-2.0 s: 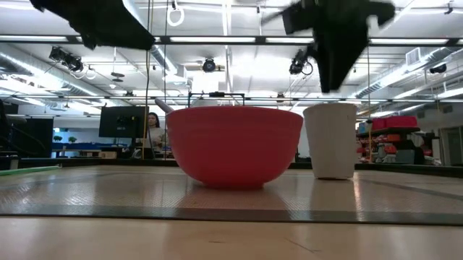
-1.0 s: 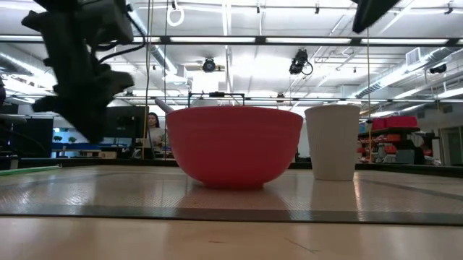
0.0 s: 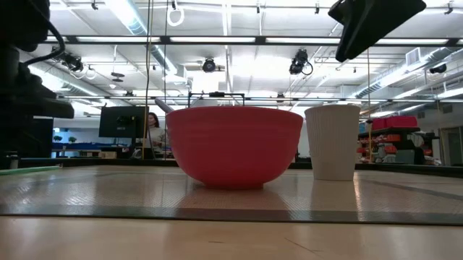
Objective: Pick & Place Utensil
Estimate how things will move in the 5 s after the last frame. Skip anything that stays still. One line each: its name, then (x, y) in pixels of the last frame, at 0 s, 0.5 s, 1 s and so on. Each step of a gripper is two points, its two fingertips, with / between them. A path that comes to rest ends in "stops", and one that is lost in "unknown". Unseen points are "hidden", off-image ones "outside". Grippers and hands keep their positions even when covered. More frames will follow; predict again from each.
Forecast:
green straw: (26, 170) (26, 170) (35, 170) (42, 170) (55, 142) (159, 17) (182, 12) stops
robot's left gripper: outside outside outside outside (1, 144)/(4, 145) (141, 37)/(142, 37) (171, 27)/(172, 27) (172, 27)/(173, 26) stops
robot's right gripper: (346, 58)/(338, 60) (339, 54)/(332, 57) (340, 53)/(333, 56) (344, 53)/(336, 57) (345, 31)/(337, 36) outside outside outside outside outside outside

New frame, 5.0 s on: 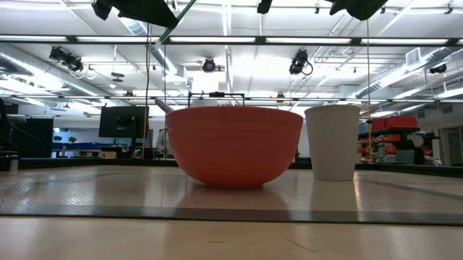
green straw: (185, 12) (219, 12) (334, 22) (334, 79) (322, 88) (310, 97) stops
robot's left gripper: (175, 25)/(176, 25) (162, 13)/(168, 6) (160, 9)/(168, 1) (165, 21)/(172, 12) (167, 21)/(176, 13) (156, 49)/(168, 48) (153, 83)/(158, 79) (136, 77)/(132, 73) (126, 65)/(125, 64) (126, 76)/(124, 74) (130, 75)/(129, 74)
robot's right gripper: outside outside outside (317, 20)/(316, 22) outside/(311, 5) outside/(313, 2) (342, 7)/(336, 16) (361, 23)/(360, 24) (361, 37)/(361, 37) (376, 36)/(376, 36) (374, 55)/(371, 57)

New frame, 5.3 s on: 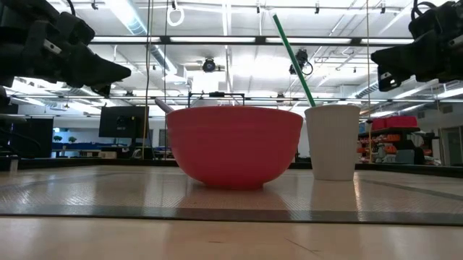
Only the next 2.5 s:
robot's left gripper: (130, 74)/(129, 74) (124, 44)/(124, 44) (125, 59)/(124, 57) stops

